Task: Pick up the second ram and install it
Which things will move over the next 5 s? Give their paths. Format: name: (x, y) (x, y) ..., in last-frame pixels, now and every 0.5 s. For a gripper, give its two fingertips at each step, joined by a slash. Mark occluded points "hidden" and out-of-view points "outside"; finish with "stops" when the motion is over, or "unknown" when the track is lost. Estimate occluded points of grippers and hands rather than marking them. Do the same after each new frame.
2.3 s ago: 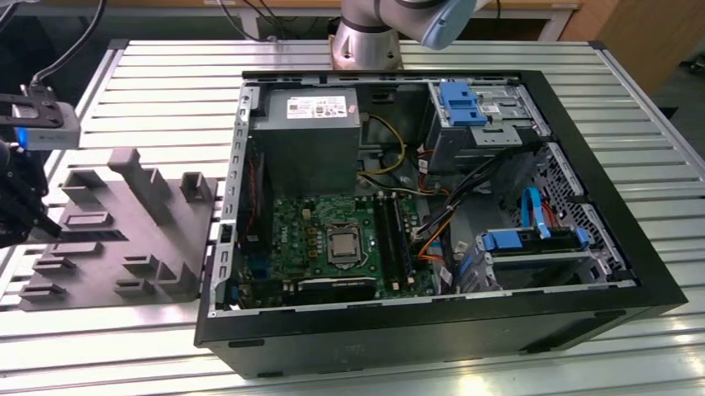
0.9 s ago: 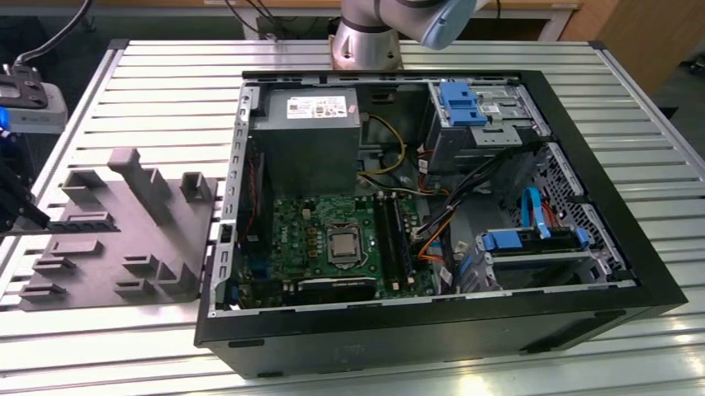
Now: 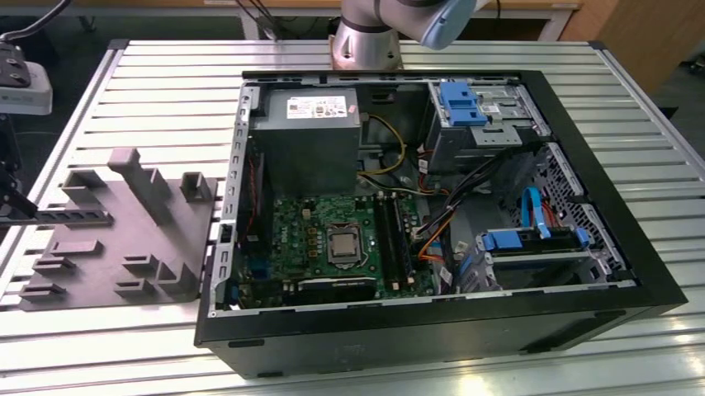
RAM stick: (42, 219) (37, 213) (31, 207) (25, 201) (18, 194) (11, 188) (7, 181) (3, 173) (0, 166) (0, 163) (0, 159)
gripper: (25, 218)/(25, 220) (18, 213)/(17, 214) (10, 207)/(9, 209) (2, 201)/(1, 203) outside outside outside outside outside outside outside

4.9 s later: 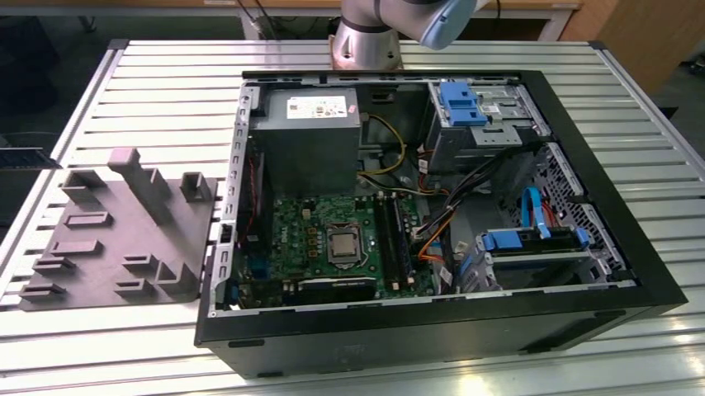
RAM stick: (0, 160) (0, 157) (0, 156) (0, 154) (0, 153) (0, 152) (1, 150) (4, 149) (7, 147) (11, 145) (14, 143)

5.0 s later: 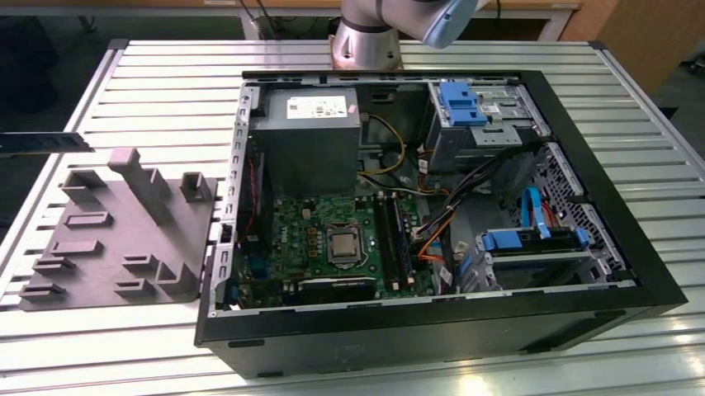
RAM stick: (14, 143) (22, 141) (30, 138) (38, 136) (46, 136) (55, 135) (63, 135) (71, 135) (79, 136) (86, 136) (94, 136)
gripper: outside outside (5, 138)/(4, 140) (14, 136)/(13, 138) (24, 135)/(23, 137) (33, 135)/(33, 137) (44, 135)/(43, 137) (51, 137)/(51, 138) (57, 139)/(57, 141) (69, 139)/(68, 141) (80, 137)/(80, 138)

